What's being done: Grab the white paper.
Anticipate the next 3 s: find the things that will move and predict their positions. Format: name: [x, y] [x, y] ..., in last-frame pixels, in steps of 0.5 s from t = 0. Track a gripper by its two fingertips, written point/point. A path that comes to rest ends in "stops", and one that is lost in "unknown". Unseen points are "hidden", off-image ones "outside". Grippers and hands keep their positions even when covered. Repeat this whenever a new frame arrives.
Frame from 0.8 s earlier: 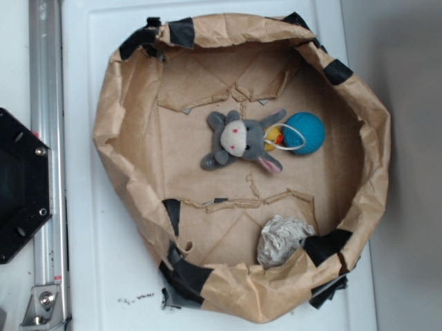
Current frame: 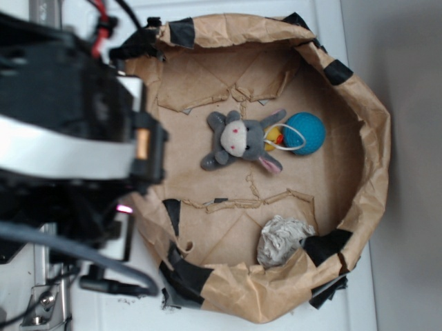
crumpled white paper: [284, 241] [284, 241] [284, 241] [284, 241] hidden hidden [313, 212]
robot's right gripper: [118, 116]/[113, 216] [225, 115]/[217, 196] [281, 156]/[259, 223] [292, 168]/[262, 226] [294, 224]/[263, 270] [305, 229]/[287, 262] [289, 167]/[281, 190]

